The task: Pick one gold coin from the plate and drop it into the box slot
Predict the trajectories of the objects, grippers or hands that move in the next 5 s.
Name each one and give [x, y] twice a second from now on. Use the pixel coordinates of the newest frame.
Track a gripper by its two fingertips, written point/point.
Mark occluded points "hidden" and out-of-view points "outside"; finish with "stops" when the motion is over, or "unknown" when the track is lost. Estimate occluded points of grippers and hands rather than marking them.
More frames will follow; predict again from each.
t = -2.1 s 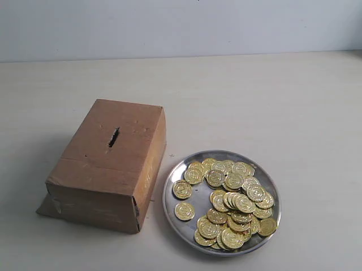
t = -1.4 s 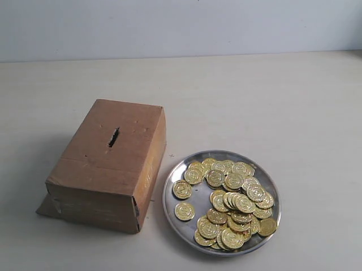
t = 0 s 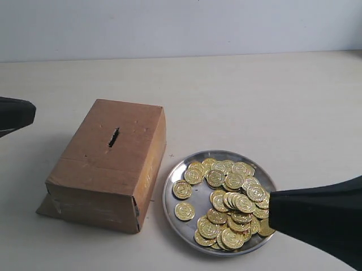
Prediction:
robot's left gripper: [34, 114]/[34, 114] [90, 194]/[90, 194] [84, 186]/[84, 187] [78, 180]/[78, 180] stops
robot's right gripper: [267, 214]/[267, 214] [281, 94]/[281, 94] [206, 126]/[206, 126] outside [230, 124]/[230, 124] [204, 186]/[223, 159] [205, 191]/[223, 167] [203, 191]/[221, 169] [204, 191]/[220, 170] [205, 190]/[219, 171] [206, 188]/[219, 172]

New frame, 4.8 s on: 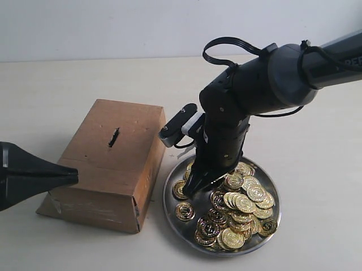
gold coin: hidden [210, 174] [189, 189] [150, 203] [133, 207] hidden hidden [139, 215] [113, 126] [100, 68] hidden
robot's left gripper: [76, 179]/[76, 179] [76, 179]/[76, 179] [85, 185]/[85, 186] [127, 178]/[109, 218] [142, 180]/[131, 208] [147, 193]/[138, 214] [155, 207]/[149, 217] [152, 212]/[152, 213] [121, 122]/[121, 124] [105, 82]/[106, 82] [115, 125]/[116, 125]
robot's right gripper: [206, 188]/[219, 172] [204, 181]/[217, 166] [188, 198]/[197, 178] [144, 225]/[142, 192] [138, 233]/[136, 198] [140, 234]/[137, 199] [140, 236]/[137, 200] [149, 235]/[145, 197] [248, 55]/[277, 13] outside [353, 96]/outside

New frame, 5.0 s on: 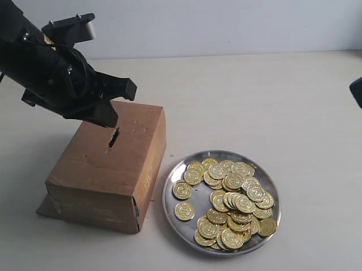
robot's left gripper: [115, 125]/[116, 125] [111, 133]/[112, 133] [116, 141]/[117, 141] [116, 141]/[117, 142] [113, 138]/[114, 139] [113, 138]/[114, 139] [98, 117]/[107, 120] outside outside outside outside
robot's right gripper: [353, 96]/outside [333, 106]/outside [332, 104]/outside [332, 104]/outside [332, 104]/outside [332, 104]/outside [337, 62]/outside outside [297, 126]/[297, 125] [299, 172]/[299, 172] [301, 171]/[301, 171]

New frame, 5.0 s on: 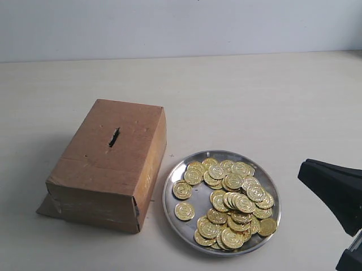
robot's right gripper: [301, 171]/[301, 171] [348, 136]/[348, 136] outside outside outside outside outside outside outside outside outside

